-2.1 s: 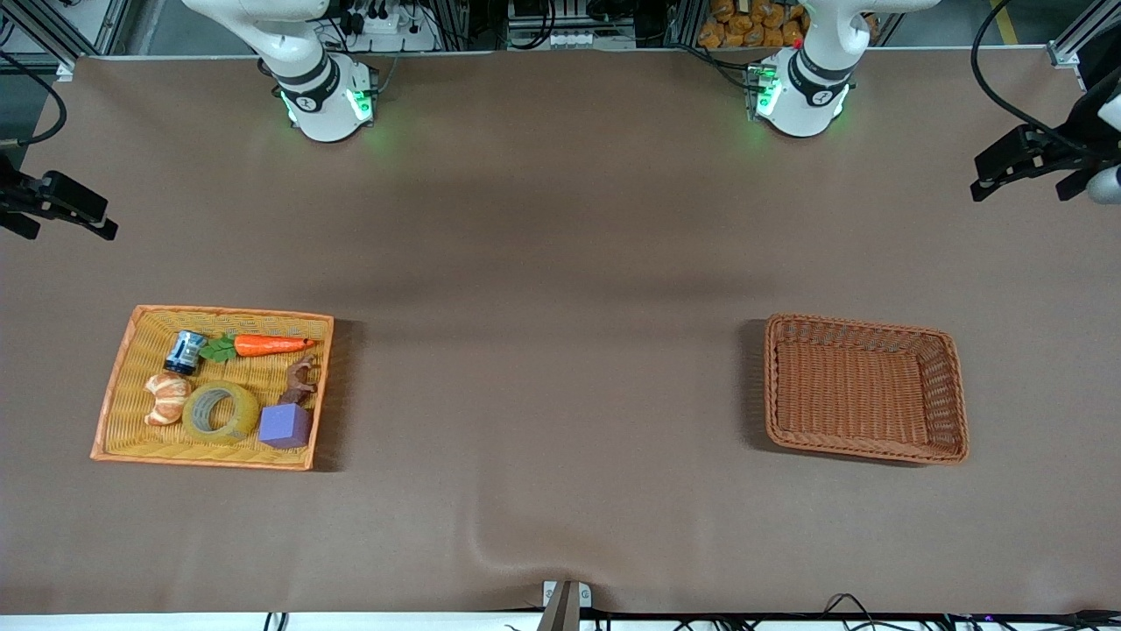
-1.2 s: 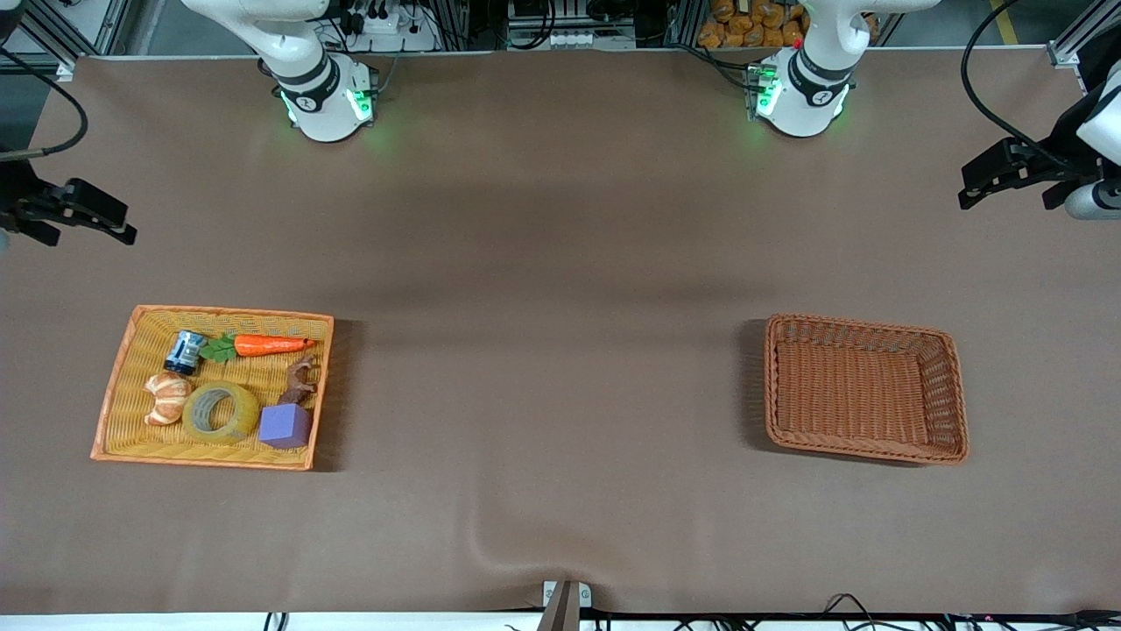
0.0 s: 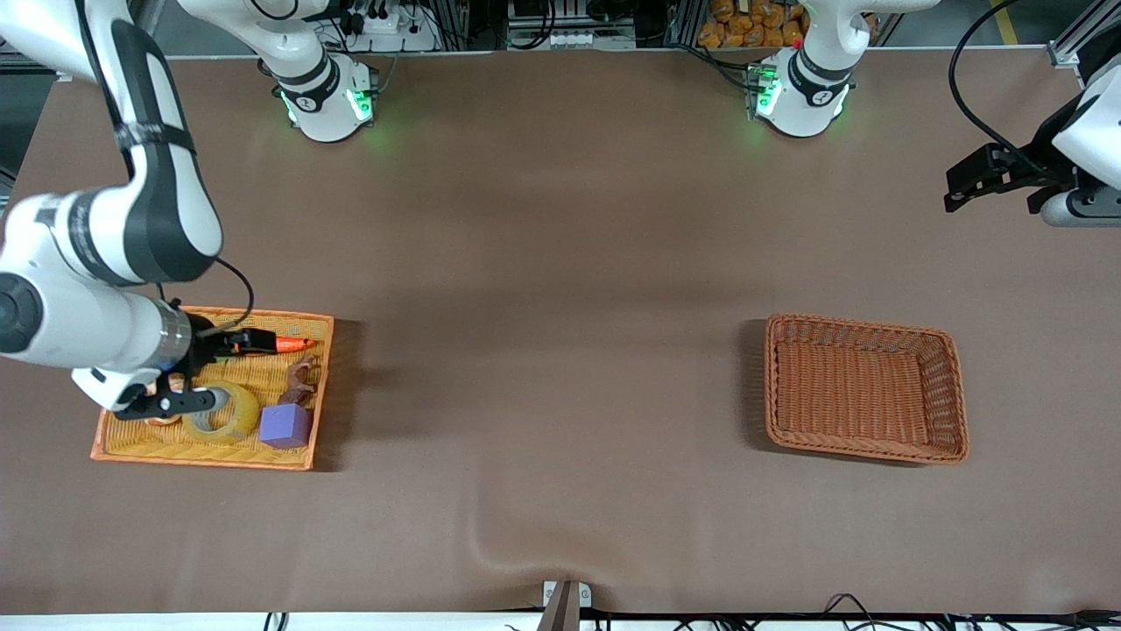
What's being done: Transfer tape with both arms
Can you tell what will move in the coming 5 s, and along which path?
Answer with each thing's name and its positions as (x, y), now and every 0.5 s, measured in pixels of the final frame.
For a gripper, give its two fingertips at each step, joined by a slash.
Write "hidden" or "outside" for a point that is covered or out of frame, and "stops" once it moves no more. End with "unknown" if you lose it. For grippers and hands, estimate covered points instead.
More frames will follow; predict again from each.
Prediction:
yellow tape roll: (221, 412) (221, 412) (221, 412) (221, 412) (221, 412) (220, 412) (219, 414) (261, 413) (306, 412) (388, 395) (486, 368)
robot's left gripper: (950, 206)/(1027, 206) (944, 206)/(1019, 207) (940, 207)/(1015, 208) (941, 207)/(1016, 208) (941, 207)/(1016, 208) (934, 206)/(1009, 208) (931, 208)/(1006, 210) (929, 213)/(1003, 215) (921, 212)/(995, 215) (912, 214)/(985, 217) (876, 237)/(946, 238)
robot's right gripper: (216, 356)/(272, 349) (206, 406)/(256, 390) (180, 422)/(228, 404) (164, 409)/(210, 394) (172, 412)/(216, 397) (188, 413)/(207, 407) (183, 421)/(194, 418) (181, 425)/(193, 421) (253, 422)/(265, 419) (345, 402)/(357, 402) (464, 352)/(475, 354)

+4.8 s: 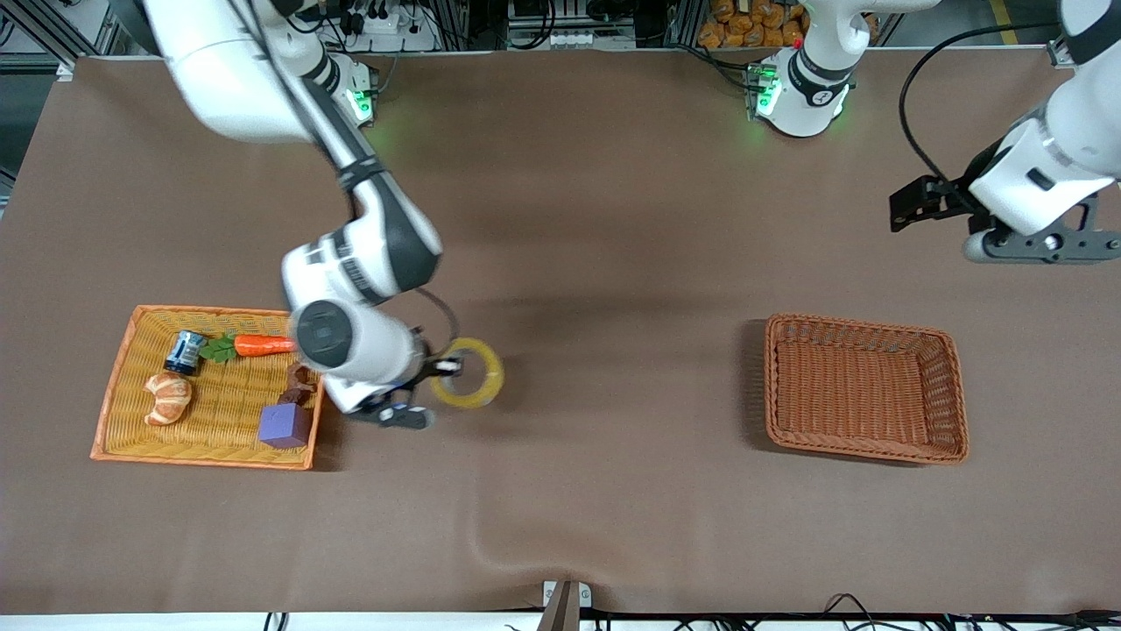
yellow tape roll: (466, 373) (522, 359) (534, 359) (532, 361) (532, 361) (532, 361) (532, 361) (546, 358) (695, 346) (785, 358) (840, 368)
robot's left gripper: (897, 225)/(968, 226) (824, 261)/(891, 262) (778, 283)/(840, 285) (656, 297)/(710, 288) (566, 316)/(613, 304) (535, 344)/(579, 333) (537, 349)/(560, 342) (552, 351)/(563, 348) (714, 344)/(727, 342) (829, 352)/(842, 352) (863, 375)/(878, 377)
robot's right gripper: (429, 370)/(441, 371) (500, 352)/(512, 353) (489, 356)/(522, 358) (382, 369)/(436, 372) (238, 346)/(296, 343) (136, 282)/(200, 280) (80, 241)/(147, 242) (61, 238)/(132, 240) (34, 232)/(106, 237) stops

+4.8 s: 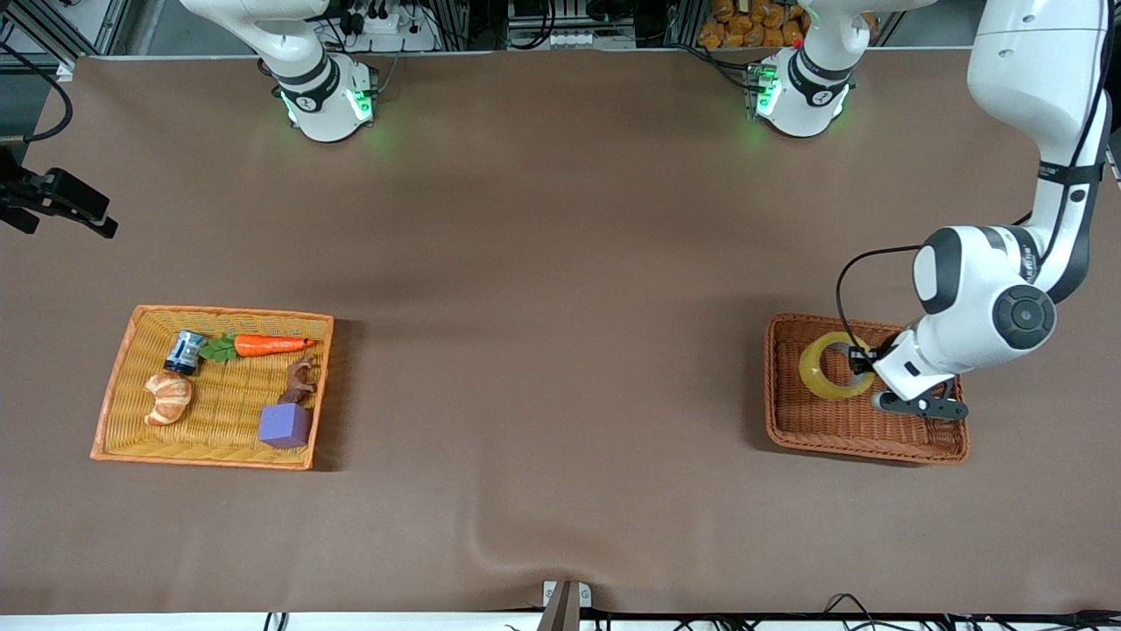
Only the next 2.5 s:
yellow tape roll: (837, 366) (846, 372) (855, 378) stops
robot's left gripper: (858, 370)/(870, 371) (872, 375)/(903, 383) (899, 334)/(959, 353) (936, 289)/(1008, 301) (939, 235)/(1014, 239) (966, 218)/(1042, 215)

